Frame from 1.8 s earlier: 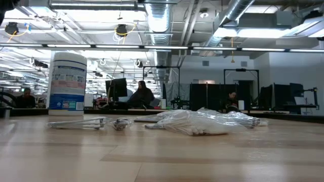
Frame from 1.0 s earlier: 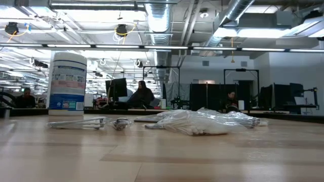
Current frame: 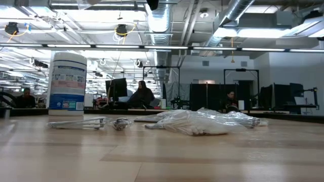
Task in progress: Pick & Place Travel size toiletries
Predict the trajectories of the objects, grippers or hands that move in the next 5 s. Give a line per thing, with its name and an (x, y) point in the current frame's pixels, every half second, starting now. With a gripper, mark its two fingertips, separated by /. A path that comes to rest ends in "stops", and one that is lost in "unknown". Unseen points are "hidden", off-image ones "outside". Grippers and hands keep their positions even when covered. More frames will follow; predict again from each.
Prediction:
clear bag of white toiletries: (90, 1) (105, 8) (109, 11) (108, 11) (102, 6) (101, 4) (101, 3) (84, 2) hidden hidden hidden
robot's right gripper: outside (114, 9)/(114, 11) (115, 12)/(116, 14) (114, 12)/(114, 13) (107, 5)/(108, 6) (106, 2)/(107, 4) outside/(106, 2) outside/(107, 4) outside/(119, 2) outside/(127, 10) outside/(129, 18)

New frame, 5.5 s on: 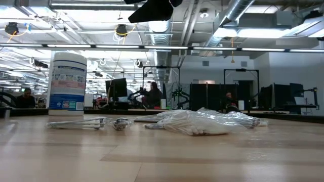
robot's right gripper: (126, 3)/(130, 21) (127, 14)/(132, 28) (128, 23)/(133, 31) (129, 26)/(134, 33) stops

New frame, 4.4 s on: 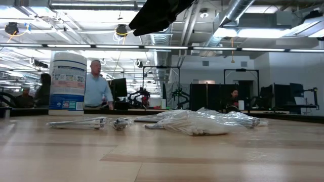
robot's left gripper: outside outside outside outside outside outside (103, 23)/(103, 23) (119, 47)/(119, 47) (118, 42)/(118, 42) (119, 43)/(119, 43) (117, 52)/(117, 52)
robot's right gripper: (131, 28)/(135, 35) (131, 28)/(135, 35) (130, 27)/(135, 35) (131, 28)/(135, 35) (158, 16)/(156, 32) outside/(189, 25) outside (175, 23)/(181, 42) (167, 57)/(174, 67) (153, 80)/(163, 86) (155, 94)/(165, 96)

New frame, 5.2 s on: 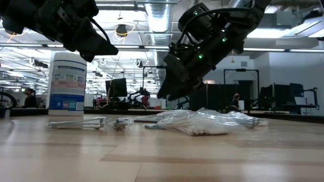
small flat clear packet: (150, 118) (150, 118) (150, 118) (148, 118) (147, 118) (148, 117) (151, 117) (163, 88) (173, 60) hidden hidden
robot's right gripper: (159, 98)/(169, 100) (156, 111)/(166, 110) (153, 110)/(163, 108) (151, 124)/(160, 122) (152, 127)/(159, 127) (156, 128)/(157, 128) (149, 123)/(150, 123) (154, 89)/(155, 90) (224, 30)/(225, 34) outside outside

